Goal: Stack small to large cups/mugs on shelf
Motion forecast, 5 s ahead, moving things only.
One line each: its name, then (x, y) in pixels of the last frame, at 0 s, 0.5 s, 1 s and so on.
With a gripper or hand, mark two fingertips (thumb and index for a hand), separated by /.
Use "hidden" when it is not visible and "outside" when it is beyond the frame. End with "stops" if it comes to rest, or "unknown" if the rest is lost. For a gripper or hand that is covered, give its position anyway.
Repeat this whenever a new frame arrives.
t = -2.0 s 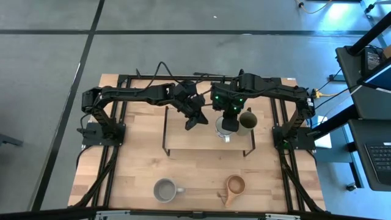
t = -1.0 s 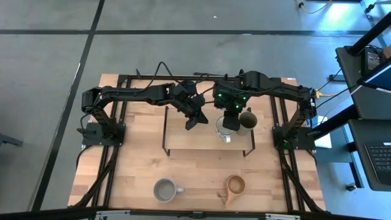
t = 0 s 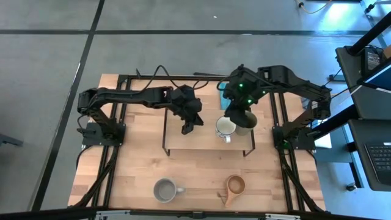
robot's left gripper: (203, 123)/(203, 124) (196, 123)/(196, 125) (183, 128)/(182, 129) (164, 139)/(163, 140) (153, 152)/(152, 153) (149, 175)/(149, 176) (145, 185)/(145, 186) (143, 189)/(143, 190) (146, 192)/(146, 194) (150, 190)/(151, 191) (150, 190)/(150, 191)
robot's right gripper: (224, 117)/(225, 114) (236, 124)/(236, 121) (236, 131)/(237, 128) (224, 141)/(226, 138) (215, 165)/(217, 161) (209, 179)/(210, 175) (192, 184)/(194, 181) (180, 184)/(182, 181) (182, 191)/(184, 188) (183, 192)/(185, 190) (181, 187)/(183, 186)

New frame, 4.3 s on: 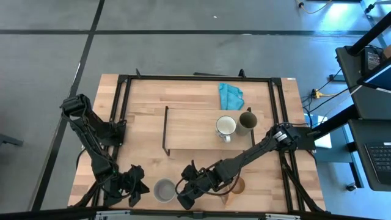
large gray mug: (166, 190) (166, 190) (167, 190) (168, 190) (173, 189) (176, 189) (178, 189) (180, 189) (182, 189) stops
robot's left gripper: (149, 190)/(150, 191) (150, 190)/(150, 191) (151, 190)/(151, 191) (155, 186)/(155, 187) (164, 179)/(164, 180) (170, 176)/(171, 178) (164, 179)/(164, 181) (163, 190)/(163, 191) (171, 185)/(171, 186) (174, 181)/(174, 182) (175, 178)/(176, 179)
robot's right gripper: (183, 193)/(185, 190) (181, 187)/(183, 186) (182, 189)/(183, 189) (182, 189)/(182, 188) (182, 188)/(182, 188) (182, 188)/(182, 188) (181, 186)/(182, 185) (182, 182)/(183, 181) (184, 185)/(185, 184) (185, 181)/(186, 180) (183, 177)/(184, 176)

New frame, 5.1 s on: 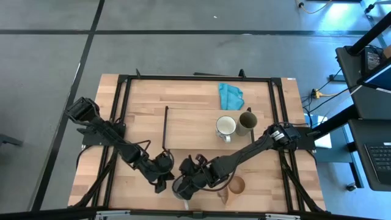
robot's left gripper: (174, 178)/(174, 179) (171, 184)/(172, 186) (176, 178)/(176, 180) (174, 180)/(174, 181) (170, 173)/(170, 175) (165, 168)/(165, 171) (163, 169)/(163, 172) stops
robot's right gripper: (182, 176)/(183, 174) (184, 168)/(185, 167) (190, 170)/(191, 169) (197, 171)/(198, 170) (198, 184)/(201, 181) (194, 187)/(200, 183) (190, 191)/(196, 188) (188, 190)/(194, 187) (188, 189)/(194, 186) (193, 186)/(199, 183) (191, 187)/(197, 184)

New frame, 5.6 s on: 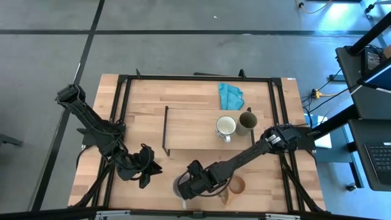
large gray mug: (184, 188) (185, 188) (185, 183) (187, 175) (190, 157) (190, 148) (191, 148) (196, 140) (195, 131) (195, 128) (196, 127)
robot's left gripper: (162, 169)/(162, 172) (162, 169)/(162, 172) (162, 169)/(162, 172) (162, 169)/(162, 172) (162, 169)/(162, 172) (161, 172)/(161, 175) (161, 171)/(161, 174) (163, 172)/(163, 174) (164, 173)/(164, 175) (165, 172)/(165, 174) (165, 142)/(165, 145)
robot's right gripper: (190, 185)/(194, 183) (190, 182)/(192, 181) (187, 178)/(188, 177) (194, 167)/(195, 166) (197, 149)/(197, 148) (197, 138)/(198, 137) (197, 141)/(198, 140) (206, 133)/(207, 133) (205, 125)/(206, 124) (205, 123)/(206, 122) (205, 121)/(206, 121)

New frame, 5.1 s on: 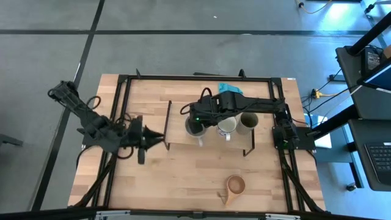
passerby's hand: outside outside outside outside outside outside outside outside (74, 25)/(80, 23) (41, 127)/(49, 125) outside
robot's left gripper: (164, 136)/(165, 139) (167, 131)/(168, 135) (170, 136)/(171, 139) (174, 136)/(175, 139) (182, 135)/(182, 135) (184, 132)/(184, 132) (187, 132)/(187, 132) (187, 128)/(187, 128) (188, 127)/(188, 127) (191, 129)/(191, 129) (192, 127)/(192, 127)
robot's right gripper: (205, 121)/(206, 121) (205, 122)/(207, 121) (204, 122)/(207, 120) (206, 114)/(209, 113) (211, 108)/(212, 108) stops

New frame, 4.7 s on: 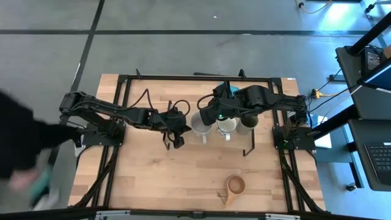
robot's left gripper: (191, 129)/(191, 129) (193, 127)/(193, 127) (190, 131)/(190, 131) (182, 132)/(182, 132) (173, 144)/(173, 144) (172, 145)/(172, 145) (171, 145)/(171, 145) (170, 148)/(170, 148) stops
robot's right gripper: (213, 106)/(213, 106) (213, 106)/(213, 106) (213, 107)/(213, 106) (208, 117)/(209, 116) (218, 165)/(219, 164) (247, 201)/(248, 200) (249, 198)/(254, 197) (240, 186)/(248, 185) (240, 186)/(248, 185) (242, 183)/(249, 183) (242, 185)/(246, 185)

